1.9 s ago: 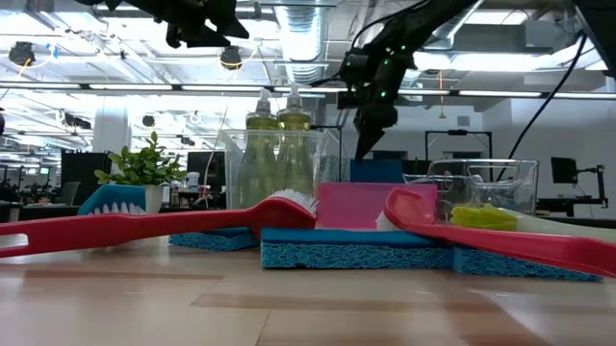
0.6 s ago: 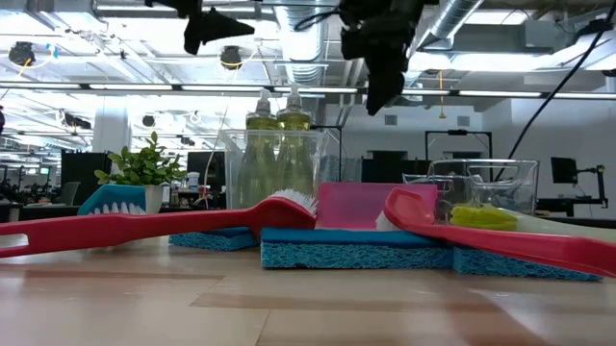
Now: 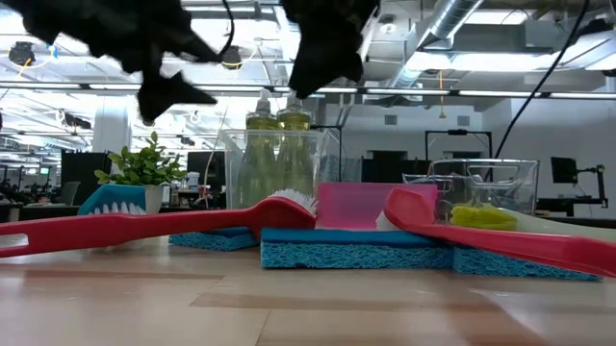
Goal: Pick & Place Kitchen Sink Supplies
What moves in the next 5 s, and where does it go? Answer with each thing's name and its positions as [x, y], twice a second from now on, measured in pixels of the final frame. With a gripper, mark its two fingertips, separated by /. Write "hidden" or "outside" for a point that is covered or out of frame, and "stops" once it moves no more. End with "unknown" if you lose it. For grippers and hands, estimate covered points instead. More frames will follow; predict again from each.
blue sponge: [225, 237] [225, 237] [216, 239] [214, 239] [213, 239] [214, 239] [287, 153] [355, 111] [379, 137] hidden hidden
left gripper: [222, 60]/[217, 102] [192, 63]/[195, 109] [190, 59]/[193, 108] [192, 59]/[196, 107] [195, 59]/[197, 107] [195, 59]/[197, 107] [198, 61]/[199, 107] [207, 69]/[203, 109] [216, 77]/[206, 111] stops
right gripper: [300, 99]/[291, 89] [294, 198]/[275, 195] [294, 232]/[269, 225] [273, 233]/[250, 226] [257, 234]/[236, 228] [264, 230]/[250, 226] [316, 140]/[308, 136] [367, 96]/[362, 92] [382, 118]/[378, 115] [375, 128]/[373, 124] [364, 120]/[367, 115]

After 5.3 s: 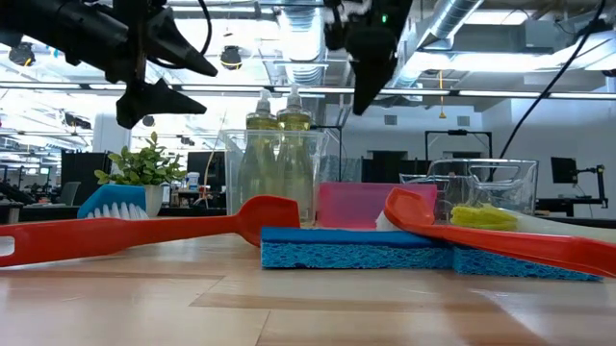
blue sponge: [357, 249] [357, 249] [357, 249] [333, 191] [310, 133] [286, 75] [314, 106] [342, 138] [370, 169] hidden hidden
red dish brush: [503, 239] [503, 239] [503, 239] [503, 248] [503, 257] [502, 265] stops
left gripper: [218, 73]/[207, 110] [206, 62]/[201, 106] [184, 44]/[186, 93] [168, 35]/[176, 88] [153, 25]/[165, 83] [138, 15]/[155, 78] [162, 34]/[168, 86] [186, 53]/[182, 93] [210, 71]/[195, 101] stops
right gripper: [357, 115]/[363, 110] [344, 104]/[350, 97] [331, 190]/[339, 176] [320, 152]/[321, 140] [308, 115]/[304, 105] [296, 77]/[287, 69] [320, 102]/[315, 96] [343, 128]/[343, 122] [366, 153]/[372, 149] [367, 133]/[378, 132] [390, 82]/[396, 78]

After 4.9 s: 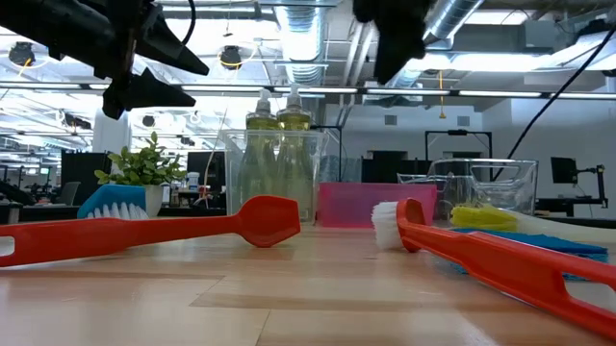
blue sponge: [526, 256] [526, 256] [526, 256] [520, 254] [484, 190] [429, 86] [392, 47] [382, 107] [380, 139] hidden hidden
left gripper: [209, 72]/[196, 102] [206, 69]/[196, 103] [199, 61]/[193, 101] [189, 52]/[187, 97] [184, 49]/[184, 94] [185, 50]/[185, 94] [191, 53]/[188, 95] [208, 62]/[194, 96] [221, 80]/[202, 108] [229, 89]/[210, 117] [229, 84]/[214, 115]
right gripper: [379, 84]/[386, 80] [431, 76]/[436, 69] [498, 209]/[491, 197] [525, 261]/[513, 249] [492, 189]/[480, 181] [437, 71]/[426, 68] [399, 28]/[390, 27] [386, 98]/[381, 94] [386, 152]/[385, 148] [393, 151]/[398, 146] [415, 94]/[420, 88]

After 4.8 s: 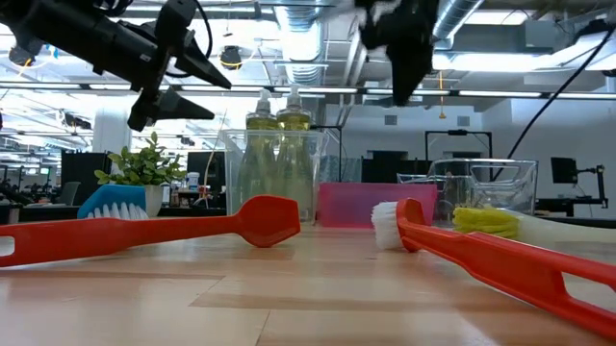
left gripper: [231, 86]/[215, 117] [227, 80]/[214, 112] [223, 74]/[214, 108] stops
right gripper: [398, 108]/[404, 102] [439, 74]/[445, 68] [479, 40]/[485, 35] [525, 110]/[517, 103] [551, 123]/[540, 115] [553, 162]/[544, 153] [555, 201]/[549, 191] [567, 229]/[559, 220] [559, 219]/[551, 209] [559, 241]/[552, 225] [558, 260]/[554, 245]

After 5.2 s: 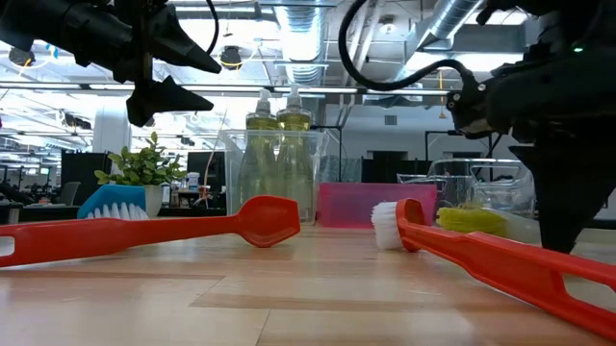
yellow and white dish brush: [537, 233] [517, 131] [480, 26] [447, 41] [461, 109] [463, 146] [452, 192] [457, 194] stops
left gripper: [221, 70]/[214, 107] [221, 70]/[214, 107] [222, 71]/[214, 107] [224, 73]/[214, 108] [225, 77]/[213, 109] [225, 77]/[213, 109] [225, 77]/[213, 109] [198, 73]/[200, 113] [174, 117]/[170, 145] [152, 194]/[128, 197] [188, 127]/[182, 170]
right gripper: [555, 259]/[552, 246] [496, 148]/[488, 140] [419, 26]/[412, 17] [433, 29]/[426, 25] [439, 103]/[433, 99] [434, 139]/[429, 136] [437, 144]/[448, 137] [422, 82]/[417, 75] [419, 75]/[406, 64] [425, 105]/[408, 88] [449, 188]/[425, 173]

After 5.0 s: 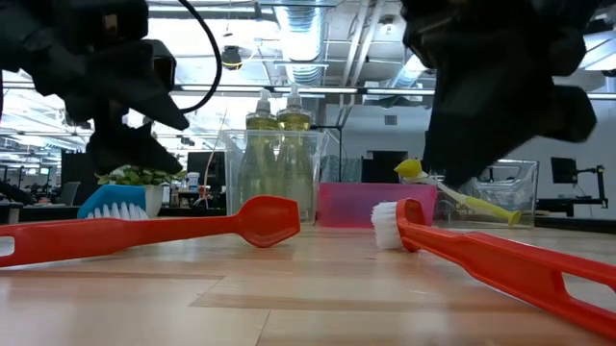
red dish brush: [502, 265] [502, 265] [508, 257] [484, 236] [409, 62] [411, 29] [429, 25] [437, 57] [449, 109] [464, 164] [470, 171]
left gripper: [188, 127]/[182, 170] [192, 119]/[187, 163] [177, 110]/[174, 160] [152, 99]/[158, 153] [160, 107]/[169, 153] [158, 111]/[176, 159] [223, 132]/[220, 164] [248, 144]/[234, 166] stops
right gripper: [449, 188]/[425, 173] [416, 235]/[454, 231] [412, 246]/[446, 257] [387, 235]/[399, 237] [347, 79]/[357, 76] [368, 46]/[377, 45] [404, 35]/[410, 34] [420, 63]/[426, 60] [431, 112]/[438, 109] [443, 165]/[450, 162] [446, 172]/[459, 170]

